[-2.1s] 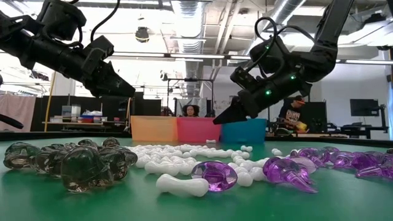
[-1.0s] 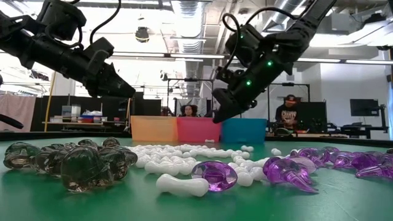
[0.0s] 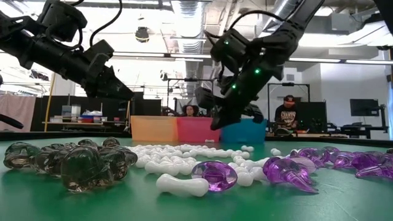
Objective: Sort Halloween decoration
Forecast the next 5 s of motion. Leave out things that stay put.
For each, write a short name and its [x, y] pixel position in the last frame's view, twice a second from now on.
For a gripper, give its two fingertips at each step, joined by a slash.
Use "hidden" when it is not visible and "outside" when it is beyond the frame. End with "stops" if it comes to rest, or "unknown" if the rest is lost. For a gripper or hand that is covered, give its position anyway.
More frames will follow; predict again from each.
robot's right gripper: [213, 128]/[213, 128] [207, 127]/[207, 127] [205, 135]/[206, 135] [207, 138]/[208, 138] [202, 140]/[203, 140] [177, 98]/[180, 99] [199, 123]/[199, 124] [240, 122]/[243, 125] [242, 139]/[248, 138] [250, 152]/[256, 150] [247, 156]/[250, 154]

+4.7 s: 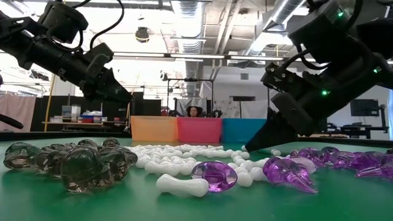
small white bone: [247, 149] [244, 148] [243, 145] [242, 142] [238, 97] hidden hidden hidden hidden hidden hidden
robot's right gripper: [248, 152]/[254, 149] [247, 158]/[250, 156] [253, 161]/[253, 161] [242, 145]/[242, 145] [233, 96]/[234, 96] [247, 104]/[249, 104] [246, 80]/[249, 83] [311, 109]/[311, 113] [319, 131]/[321, 134] [326, 146]/[329, 146] [334, 154]/[336, 153]

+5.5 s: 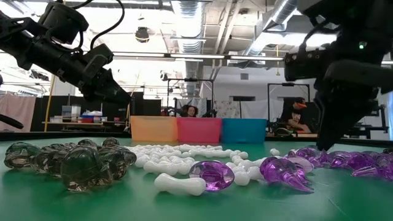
translucent purple witch hat: [315, 152] [313, 152] [313, 152] [309, 151] [281, 129] [246, 100] [225, 83] hidden hidden hidden hidden
robot's left gripper: [126, 103]/[128, 100] [126, 103]/[128, 100] [125, 103]/[128, 100] [125, 104]/[128, 101] [125, 104]/[128, 101] [126, 103]/[128, 100] [126, 102]/[129, 99] [126, 103]/[128, 100] [128, 89]/[122, 81] [125, 64]/[115, 55] [126, 66]/[117, 56]
robot's right gripper: [322, 149]/[321, 147] [316, 145]/[309, 143] [318, 154]/[310, 152] [314, 152]/[314, 152] [307, 136]/[307, 136] [260, 98]/[260, 98] [210, 86]/[210, 86] [201, 106]/[203, 106] [201, 69]/[205, 71] [270, 24]/[270, 34] [349, 79]/[342, 89]

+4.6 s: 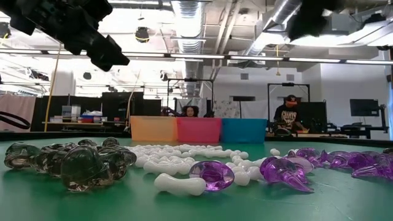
smoky gray skull: [390, 155] [390, 155] [390, 155] [390, 155] [390, 155] [382, 150] [374, 146] [318, 113] [224, 79] hidden hidden
robot's left gripper: [125, 65]/[116, 55] [126, 66]/[117, 57] [127, 67]/[118, 58] [126, 68]/[118, 59] [122, 74]/[114, 66] stops
robot's right gripper: [292, 39]/[291, 49] [370, 89]/[360, 100] outside/[385, 135] outside/[378, 157] outside/[383, 167] outside/[386, 167] outside/[383, 156] [327, 109]/[320, 113] [212, 77]/[212, 80] [174, 65]/[177, 67] [157, 85]/[161, 86]

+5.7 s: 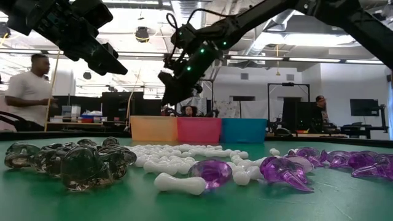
small white bone: [294, 153] [294, 153] [294, 153] [294, 153] [294, 153] [294, 153] [293, 153] [288, 154] [285, 155] stops
robot's left gripper: [123, 75]/[116, 67] [123, 74]/[115, 67] [123, 74]/[115, 66] [125, 73]/[117, 65] [131, 67]/[126, 59] [133, 69]/[131, 62] [133, 70]/[132, 63] [133, 70]/[133, 64] stops
robot's right gripper: [162, 102]/[171, 103] [211, 35]/[213, 39] [298, 36]/[300, 43] [298, 102]/[294, 106] [293, 131]/[286, 132] [295, 136]/[286, 135] [298, 134]/[285, 134] [289, 163]/[276, 159] [295, 175]/[291, 173] [273, 147]/[273, 147] [259, 116]/[259, 116]

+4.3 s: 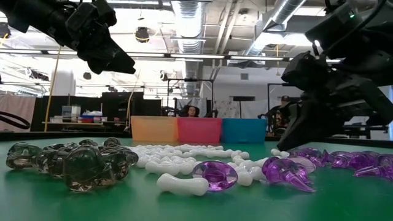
small white bone: hidden [283, 150] [281, 150] [278, 150] [273, 150] [263, 149] [254, 147] [250, 147] stops
robot's right gripper: [283, 164]/[282, 164] [258, 123]/[258, 123] [275, 121]/[270, 123] [285, 156]/[272, 154] [285, 166]/[283, 166] [269, 141]/[269, 141] [245, 96]/[245, 96] [232, 100]/[234, 103] [249, 110]/[256, 113] [239, 141]/[250, 140] [252, 152]/[259, 151]

